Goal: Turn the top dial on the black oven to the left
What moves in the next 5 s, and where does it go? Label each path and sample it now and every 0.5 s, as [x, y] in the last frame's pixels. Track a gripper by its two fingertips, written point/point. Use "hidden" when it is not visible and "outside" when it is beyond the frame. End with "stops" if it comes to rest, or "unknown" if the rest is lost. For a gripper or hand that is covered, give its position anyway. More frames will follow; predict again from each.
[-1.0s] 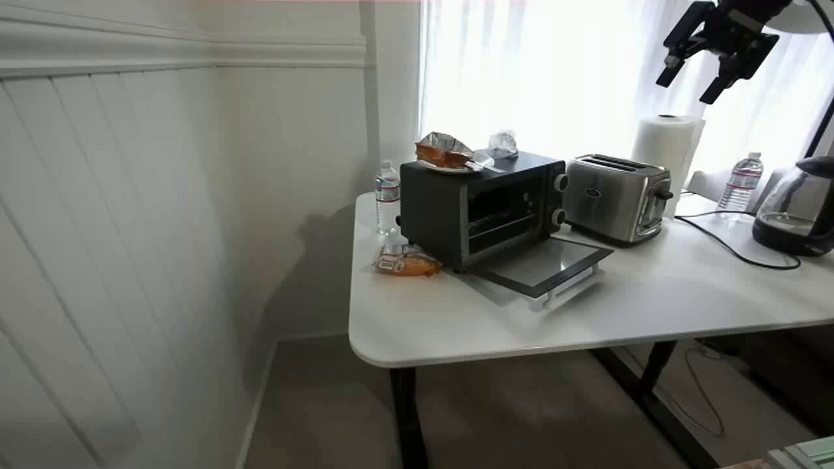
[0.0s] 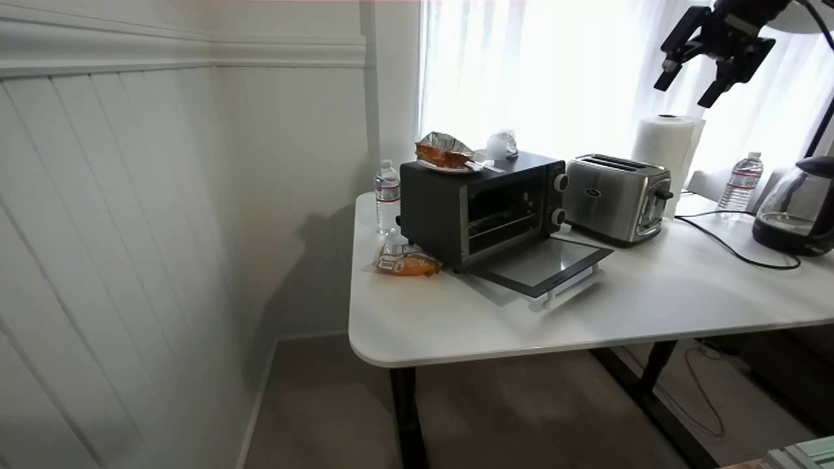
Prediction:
gripper: [703, 106]/[662, 91] [662, 135]/[622, 125] [612, 152]/[589, 148] [591, 158]/[587, 158] [584, 170]/[584, 169] [582, 171]/[582, 171] [574, 176]/[574, 176] [570, 183]/[569, 183] stops

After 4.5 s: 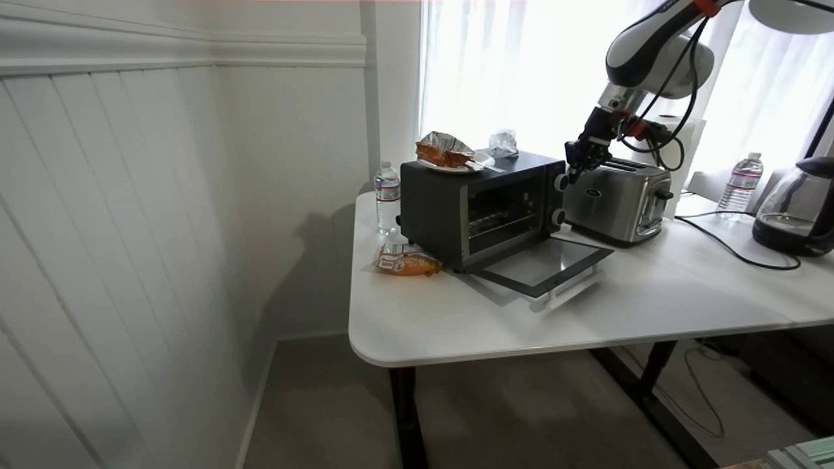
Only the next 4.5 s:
gripper: [570, 184]/[570, 184] [570, 183]/[570, 183] [570, 179]/[570, 179] [569, 176]/[568, 176] [562, 176]/[562, 176] [560, 180]/[560, 180] [558, 188]/[558, 188] [563, 176]/[562, 176] [591, 149]/[584, 147] [652, 108]/[631, 99]

